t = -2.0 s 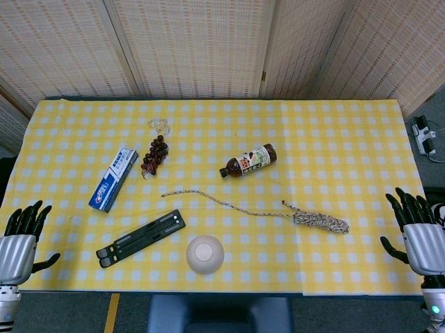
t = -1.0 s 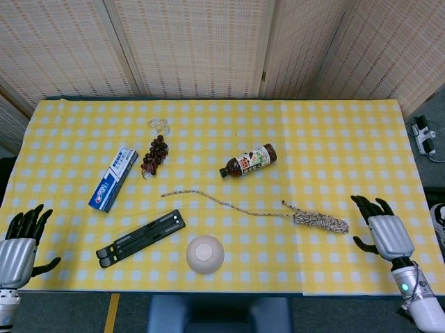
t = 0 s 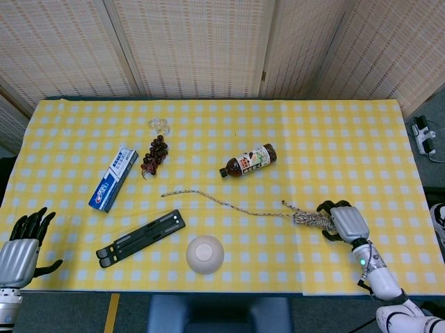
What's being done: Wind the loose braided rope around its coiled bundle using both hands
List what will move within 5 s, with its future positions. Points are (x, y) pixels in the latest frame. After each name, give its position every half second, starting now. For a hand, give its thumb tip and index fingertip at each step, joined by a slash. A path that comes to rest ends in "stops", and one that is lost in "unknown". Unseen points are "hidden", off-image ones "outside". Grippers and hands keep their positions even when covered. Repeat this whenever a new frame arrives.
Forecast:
braided rope bundle: (305, 218) (304, 218) (303, 217) (296, 207) (290, 196) (292, 192) stops
left robot hand: (63, 261)/(55, 212) (63, 260)/(57, 212) (66, 258)/(60, 209) (82, 239)/(82, 195) (117, 215)/(123, 185) (153, 198)/(158, 183) (169, 196)/(172, 185) (171, 195)/(173, 187) (173, 195)/(174, 189) stops
right robot hand: (323, 231)/(317, 210) (322, 229)/(318, 212) (320, 226)/(318, 213) (313, 216)/(310, 203) (307, 203)/(303, 191) (310, 198)/(306, 186) (312, 198)/(308, 186) stops

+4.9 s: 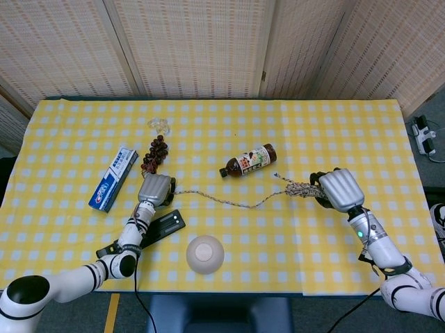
braided rope bundle: (297, 190) (287, 196) (239, 225) (214, 238) (208, 225) (216, 188) (230, 172) (238, 177) (239, 192) (227, 213) (211, 225)
left robot hand: (172, 194)/(173, 191) (167, 188)/(167, 185) (162, 180)/(163, 177) (186, 184)/(188, 180) (207, 205)/(210, 200) (186, 219)/(188, 215) (158, 219)/(160, 215) (153, 210)/(154, 206) (150, 199)/(151, 195) (154, 185)/(155, 181) (182, 189)/(184, 186)
right robot hand: (316, 196)/(312, 185) (305, 203)/(301, 191) (259, 230)/(253, 218) (227, 244)/(221, 231) (205, 235)/(204, 215) (218, 200)/(219, 179) (233, 185)/(237, 162) (239, 190)/(245, 165) (241, 203)/(243, 178) (234, 224)/(231, 202) (217, 235)/(213, 215)

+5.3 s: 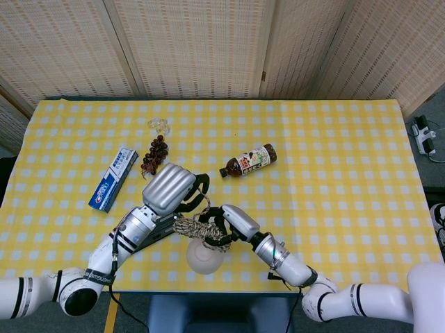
braided rope bundle: (202, 230) (212, 205) (229, 178) (238, 182) (227, 207) (211, 230) (204, 226) (208, 201) (213, 182) (218, 183) (222, 186)
left robot hand: (203, 195)/(204, 191) (199, 210)/(201, 205) (169, 211)/(171, 207) (151, 200)/(153, 196) (159, 192)/(161, 188) (183, 194)/(185, 190) (204, 204)/(207, 199) (204, 216)/(208, 211) (187, 215)/(188, 211) (172, 204)/(174, 201) (165, 199)/(170, 183)
right robot hand: (206, 240)/(201, 221) (210, 214)/(213, 192) (230, 187)/(235, 165) (238, 193)/(243, 170) (231, 218)/(230, 195) (218, 239)/(213, 219) (208, 237)/(206, 215) (207, 213)/(210, 191) (213, 192)/(218, 172) (218, 194)/(223, 172) (223, 195)/(228, 174)

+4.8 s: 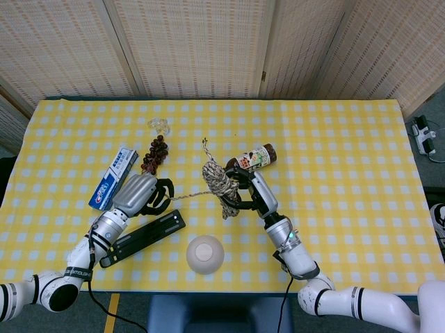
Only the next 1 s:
braided rope bundle: (221, 186) (224, 185) (231, 186)
left robot hand: (170, 200)/(172, 196) (158, 198)/(168, 164) (100, 191)/(102, 159)
right robot hand: (222, 196)/(226, 174) (226, 194)/(230, 173) (234, 195)/(238, 175)

